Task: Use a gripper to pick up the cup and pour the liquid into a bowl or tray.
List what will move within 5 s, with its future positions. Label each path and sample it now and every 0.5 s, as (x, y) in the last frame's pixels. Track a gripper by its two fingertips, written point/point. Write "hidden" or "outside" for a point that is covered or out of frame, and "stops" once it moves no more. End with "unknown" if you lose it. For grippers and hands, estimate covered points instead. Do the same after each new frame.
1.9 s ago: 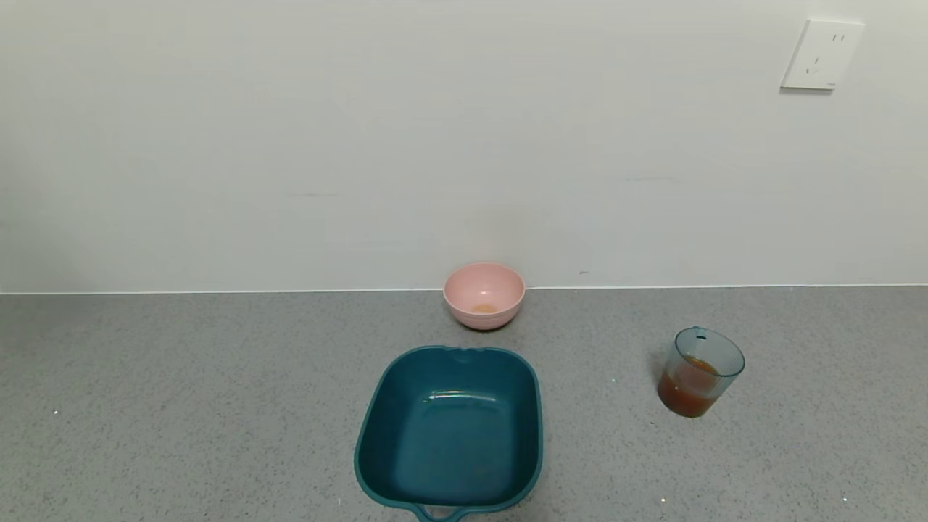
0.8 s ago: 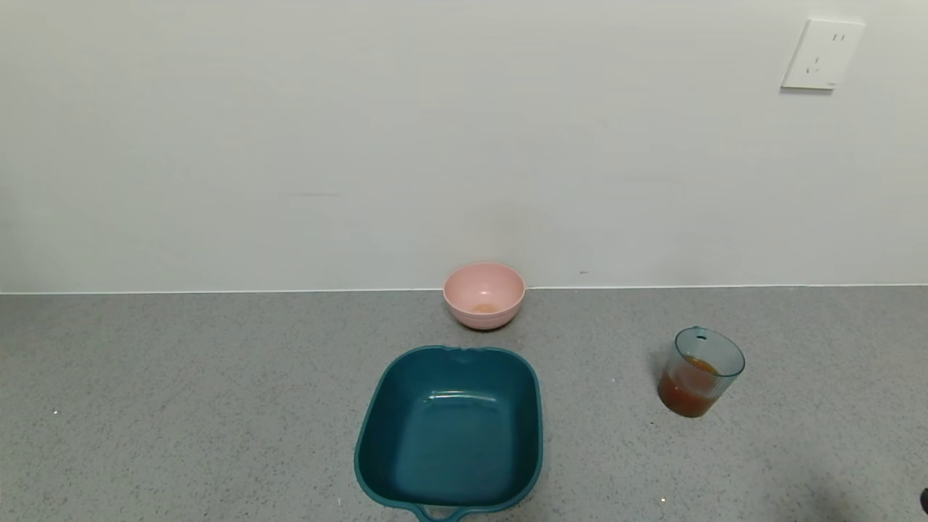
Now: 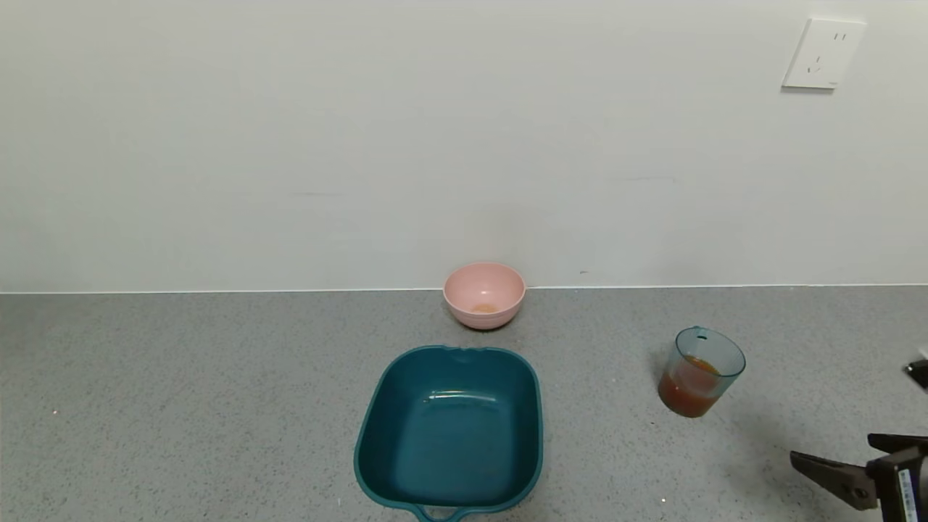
translucent blue cup: (700, 373) (700, 373) (700, 373) (700, 373) (700, 373) (700, 373) (700, 373) (700, 372) (699, 371) (700, 370) (692, 354)
robot's right gripper: (798, 459)/(874, 442) (745, 439)/(812, 422) (716, 422)/(779, 408) (700, 410)/(760, 399) (685, 388)/(744, 379) (676, 381)/(732, 372) (669, 381)/(724, 372) (665, 383)/(719, 374) (670, 382)/(713, 376) (671, 381)/(714, 375) (668, 364)/(712, 357)

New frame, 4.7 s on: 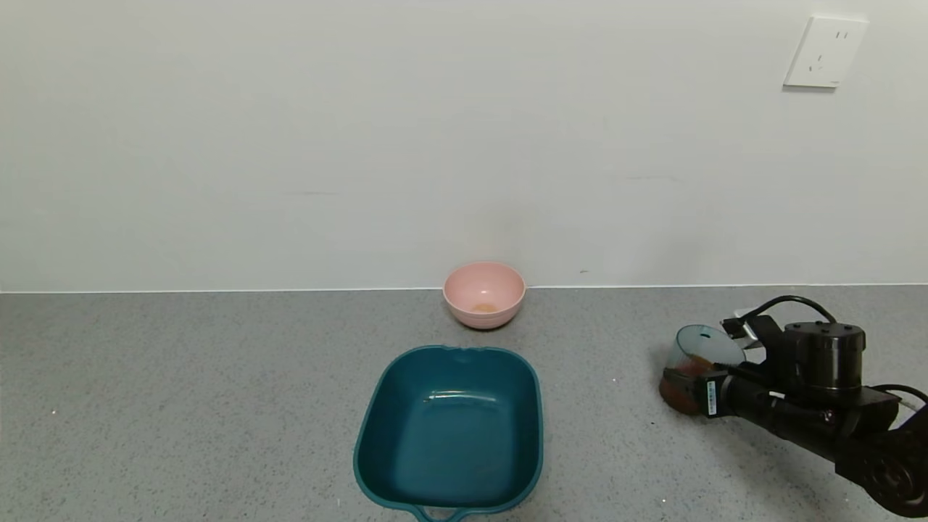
translucent blue cup: (702, 370) (684, 341) (666, 312) (651, 299) (641, 280) (612, 281) (584, 294) (565, 299) (552, 299) (544, 302) (541, 301)
robot's right gripper: (673, 376)/(716, 370) (658, 344)/(702, 337) (634, 322)/(679, 314) (617, 310)/(664, 300) (608, 293)/(658, 276) (585, 297)/(634, 270) (567, 318)/(611, 282) (553, 334)/(592, 293) (540, 328)/(574, 282) (538, 334)/(563, 283) (541, 335)/(559, 282)

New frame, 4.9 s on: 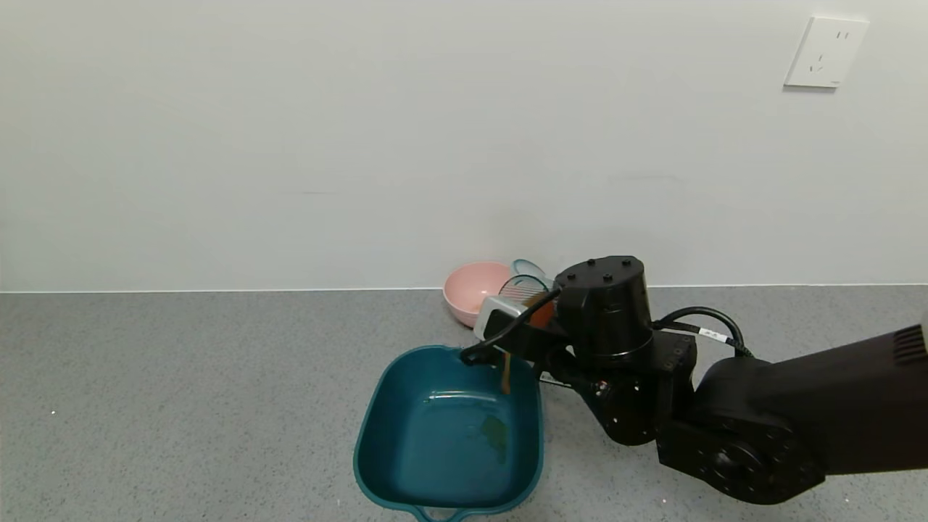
translucent blue cup: (542, 303) (538, 297) (538, 296) (536, 289) (533, 286) (529, 286) (527, 283) (525, 287) (536, 291) (553, 285) (592, 255)
robot's right gripper: (540, 335)/(560, 283) (541, 321)/(554, 267) (546, 317)/(551, 263) (547, 308)/(543, 254) (550, 304)/(536, 253) (547, 304)/(524, 256) (543, 304)/(518, 256) (536, 307)/(526, 251) (537, 315)/(553, 258) (553, 320)/(593, 265) (575, 283)/(630, 240)

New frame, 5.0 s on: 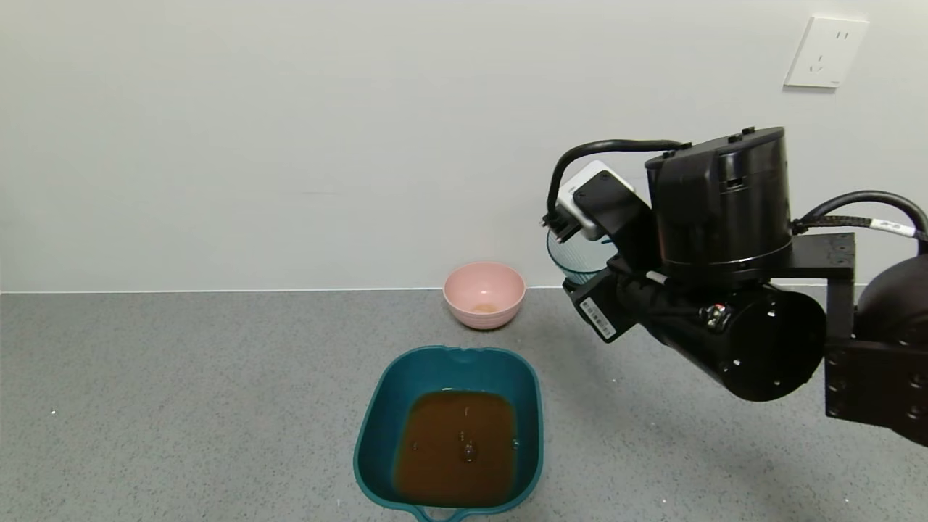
translucent blue cup: (592, 255) (681, 246) (732, 249) (740, 272) (725, 294) (702, 318) (691, 337) (687, 345) stops
robot's right gripper: (575, 283)/(630, 240) (640, 261)/(700, 237) (687, 261)/(746, 249) (701, 282)/(759, 276) (688, 298)/(743, 293) (668, 324)/(717, 319) (662, 343)/(708, 338) (659, 351)/(705, 345) (654, 347)/(706, 341) (652, 348)/(708, 342) (657, 341)/(717, 335)

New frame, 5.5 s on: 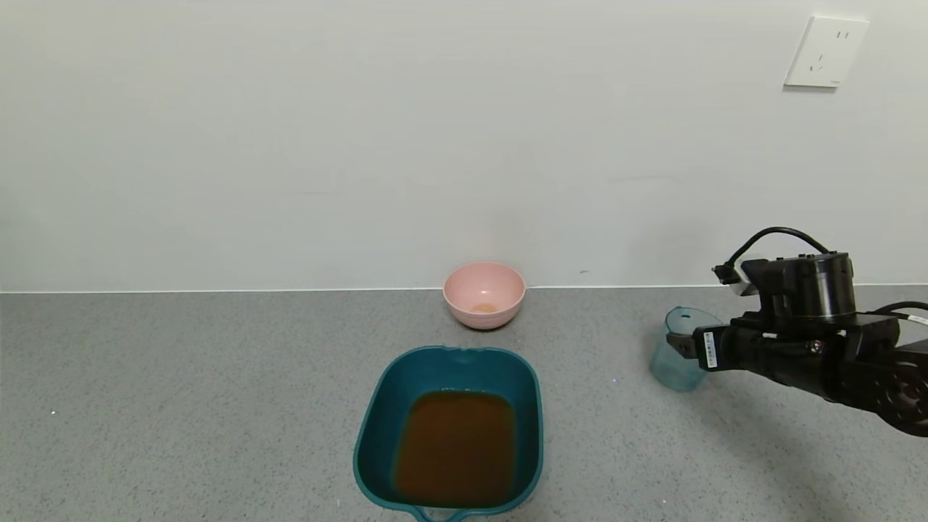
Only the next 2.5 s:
robot's right gripper: (675, 339)/(739, 332) (698, 353)/(769, 345) (748, 381)/(831, 374) (813, 428)/(908, 421) (915, 487)/outside outside

